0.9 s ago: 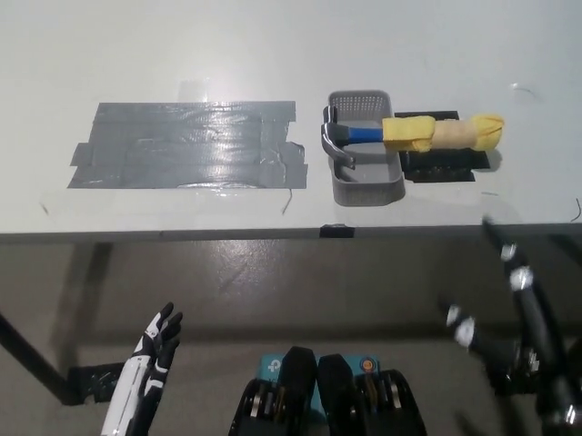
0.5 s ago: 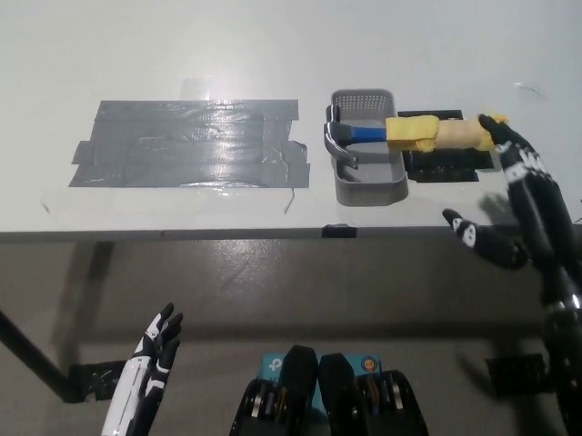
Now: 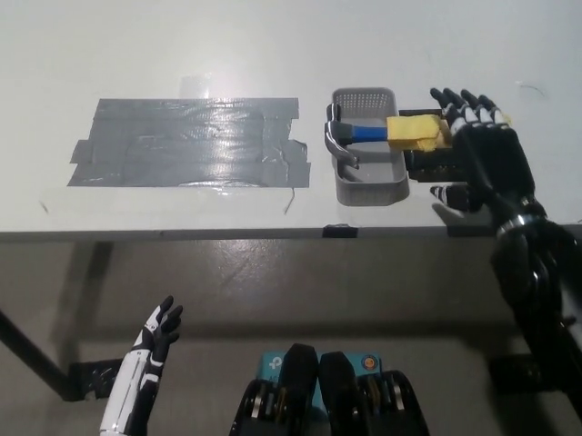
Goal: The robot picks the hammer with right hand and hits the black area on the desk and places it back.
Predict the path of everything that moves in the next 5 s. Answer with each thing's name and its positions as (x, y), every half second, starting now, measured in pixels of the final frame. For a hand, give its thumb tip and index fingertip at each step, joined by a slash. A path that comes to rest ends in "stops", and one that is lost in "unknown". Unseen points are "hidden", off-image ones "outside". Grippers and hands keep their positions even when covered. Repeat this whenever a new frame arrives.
claw hammer with yellow-wrapped handle: (416, 134) (416, 134) (416, 134) (417, 134) (418, 134) (419, 136) (427, 117) (448, 122) (494, 96) (513, 73) (517, 102)
left robot hand: (176, 334)/(170, 297) (177, 329)/(172, 293) (179, 326)/(174, 291) (182, 327)/(177, 291) (183, 328)/(178, 292) (183, 327)/(179, 291) (183, 321)/(179, 286) (183, 319)/(179, 284) stops
right robot hand: (433, 191)/(433, 91) (441, 184)/(436, 90) (441, 170)/(434, 79) (434, 171)/(428, 84) (434, 165)/(426, 98) (437, 162)/(425, 107) (442, 149)/(442, 83) (453, 158)/(465, 110) (496, 146)/(516, 98) (520, 129)/(538, 69) (531, 152)/(543, 92)

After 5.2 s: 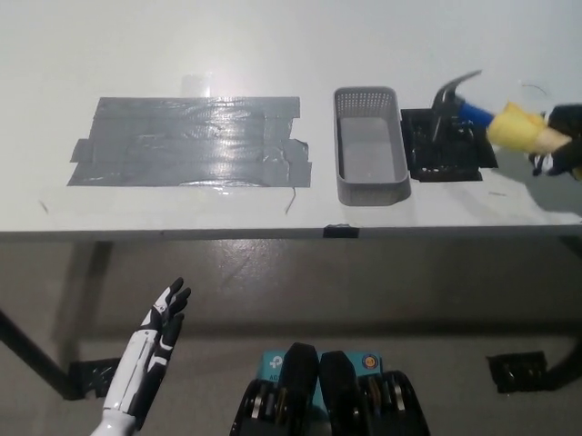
claw hammer with yellow-wrapped handle: (517, 127) (515, 153) (515, 89) (559, 9) (520, 89) (488, 153) (497, 134) (513, 159) stops
left robot hand: (181, 314)/(180, 279) (182, 317)/(181, 282) (182, 316)/(181, 281) (182, 311)/(181, 276) (181, 308)/(180, 273) (179, 306)/(179, 272) (177, 307)/(176, 272) (175, 309)/(174, 274) (176, 303)/(176, 269) (181, 292)/(181, 257) (188, 310)/(187, 274)
right robot hand: (534, 172)/(542, 115) (534, 193)/(533, 139) (522, 122)/(526, 72) (558, 60)/(573, 14) (528, 132)/(532, 72) (503, 176)/(500, 136) (525, 148)/(505, 89) outside outside (474, 219)/(516, 97) (418, 352)/(467, 249)

